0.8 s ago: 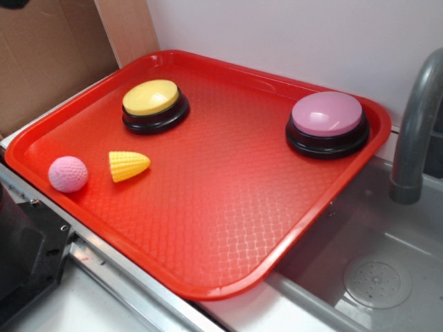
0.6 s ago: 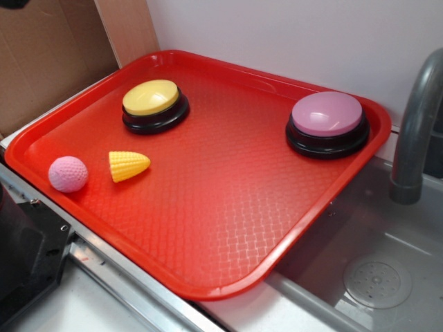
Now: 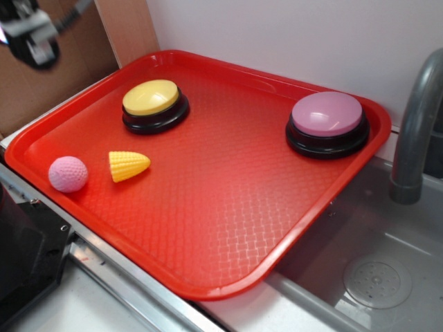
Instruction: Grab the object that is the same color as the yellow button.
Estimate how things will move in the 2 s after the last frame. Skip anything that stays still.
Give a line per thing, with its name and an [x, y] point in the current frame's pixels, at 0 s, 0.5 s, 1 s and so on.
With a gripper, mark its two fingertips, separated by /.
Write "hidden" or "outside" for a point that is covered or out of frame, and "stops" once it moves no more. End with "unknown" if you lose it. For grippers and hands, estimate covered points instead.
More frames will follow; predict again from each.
yellow toy corn: [127, 165] [127, 165] [127, 165] [125, 163] [121, 121]
robot's right gripper: [18, 47]/[49, 66] [72, 112]/[101, 139] [105, 143]/[128, 170] [113, 161]/[132, 181] [107, 140]/[127, 155]

